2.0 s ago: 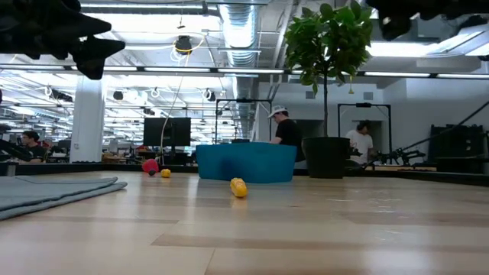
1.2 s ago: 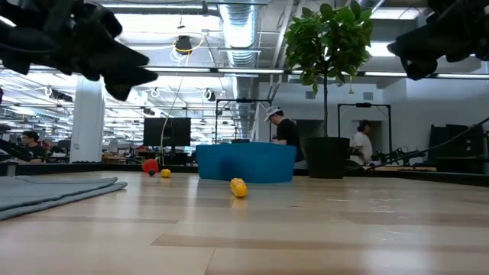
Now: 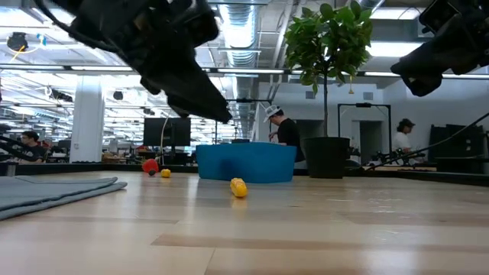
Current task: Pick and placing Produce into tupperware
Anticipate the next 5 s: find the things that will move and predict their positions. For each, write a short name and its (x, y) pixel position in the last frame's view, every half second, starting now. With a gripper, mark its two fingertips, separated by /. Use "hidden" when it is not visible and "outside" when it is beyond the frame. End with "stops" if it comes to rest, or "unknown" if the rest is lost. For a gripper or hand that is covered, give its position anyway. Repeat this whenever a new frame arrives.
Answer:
yellow toy corn: (238, 187) (238, 187) (238, 187) (238, 187) (238, 187) (238, 187) (237, 186) (236, 185) (242, 107) (208, 22) (150, 28)
robot's left gripper: (229, 117)/(224, 107) (237, 142)/(230, 144) (227, 152)/(223, 148) (239, 155)/(219, 167) (243, 168)/(219, 185) (250, 163)/(231, 173) (241, 194)/(222, 204) (232, 193)/(231, 193) (260, 122)/(258, 120) (211, 6)/(209, 3) (153, 28)/(152, 25)
robot's right gripper: (402, 62)/(393, 70) (403, 63)/(394, 71) (403, 62)/(394, 71) (404, 65)/(395, 73) (415, 60)/(404, 69) stops

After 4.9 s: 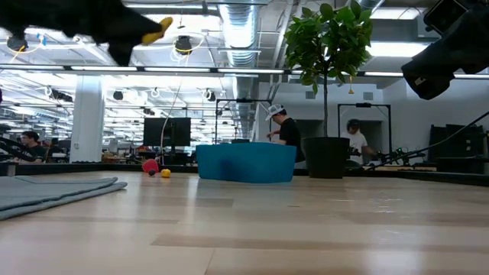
yellow toy corn: (157, 31) (130, 21) (120, 5) (121, 13) (123, 26) (132, 42) (164, 71) (199, 99) (231, 134) hidden hidden
robot's left gripper: (164, 30)/(163, 27) (136, 23)/(136, 20) (125, 6)/(124, 1) (129, 20)/(129, 18) (129, 20)/(129, 22) (135, 49)/(136, 46) (160, 87)/(161, 84) (202, 100)/(203, 98) (232, 138)/(234, 137) (244, 121)/(247, 113) (236, 42)/(231, 28)
robot's right gripper: (415, 61)/(404, 71) (412, 62)/(402, 71) (412, 62)/(402, 71) (412, 62)/(402, 71) (409, 64)/(400, 72) (409, 64)/(399, 72) (401, 67)/(393, 75) (400, 68)/(392, 76) (401, 68)/(393, 76) (401, 79)/(393, 86) (461, 39)/(439, 52)

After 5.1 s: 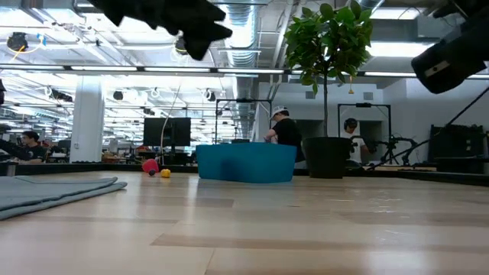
robot's left gripper: (231, 33)/(225, 19) (180, 15)/outside (144, 17)/(120, 1) (142, 40)/(122, 26) (142, 39)/(122, 25) (133, 31)/(110, 11) (113, 9)/outside (123, 16)/outside (128, 20)/outside outside outside
robot's right gripper: (463, 43)/(441, 56) (466, 31)/(441, 45) (445, 70)/(424, 79) outside outside outside outside outside outside (400, 47)/(399, 47) (372, 8)/(372, 9)

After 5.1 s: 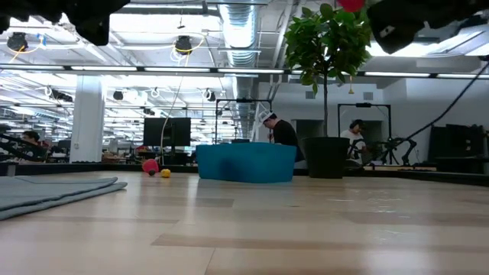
red toy strawberry: (351, 1) hidden (355, 12) (347, 41) (339, 67) (330, 92) (316, 96) (293, 67) (266, 70) (247, 116) (248, 140)
robot's left gripper: outside (119, 10)/outside (113, 16)/(105, 8) (119, 39)/(116, 33) (132, 57)/(128, 54) (136, 81)/(134, 80) stops
robot's right gripper: (373, 15)/(372, 15) outside (371, 12)/(370, 12) (358, 53)/(358, 54) (347, 70)/(347, 70) (338, 110)/(337, 110) (338, 105)/(338, 104) (314, 74)/(314, 75) (282, 75)/(282, 75) (260, 123)/(260, 123) (263, 140)/(264, 140)

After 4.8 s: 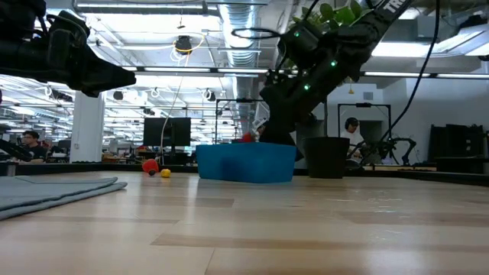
robot's right gripper: (261, 138)/(262, 138) (260, 139)/(262, 139) (253, 90)/(255, 93) (332, 77)/(327, 81) (460, 105)/(446, 109) outside outside outside outside outside outside

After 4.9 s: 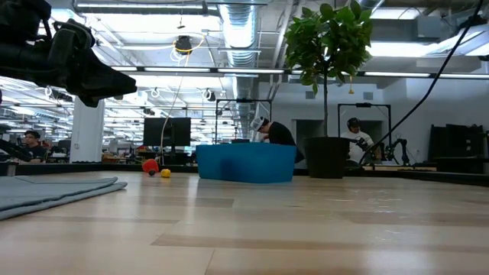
pink toy peach: hidden hidden hidden (456, 110) (338, 44) (299, 34) (352, 1) hidden (401, 0) (388, 37) (382, 59)
robot's right gripper: outside outside outside outside (336, 40)/(329, 51) (308, 40)/(301, 47) outside/(347, 7) outside outside/(405, 6) (395, 23)/(390, 33) (384, 53)/(380, 63)

